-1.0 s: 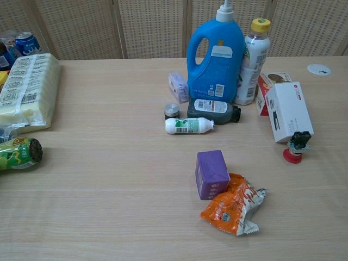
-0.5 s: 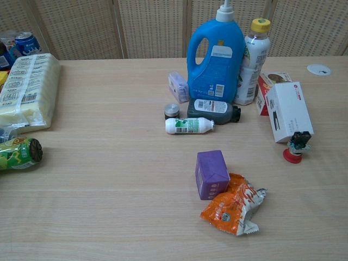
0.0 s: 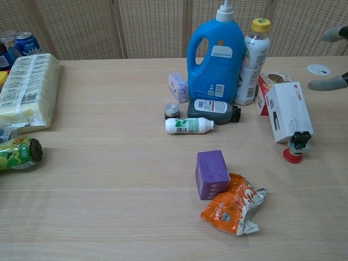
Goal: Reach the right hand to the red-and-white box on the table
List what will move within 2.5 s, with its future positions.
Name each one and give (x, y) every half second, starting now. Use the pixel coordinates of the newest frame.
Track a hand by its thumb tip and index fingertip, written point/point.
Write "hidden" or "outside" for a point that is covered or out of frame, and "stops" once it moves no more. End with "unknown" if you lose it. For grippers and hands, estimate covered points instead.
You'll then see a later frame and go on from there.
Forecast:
white cardboard box: (289, 111) (289, 111) (289, 111) (289, 111) (307, 113) (319, 83)
five-fingered robot hand: (308, 85)/(320, 39) (279, 103)/(290, 65) (272, 106)/(286, 72) (269, 111)/(282, 80) (281, 119)/(284, 78) (290, 89)/(291, 43)

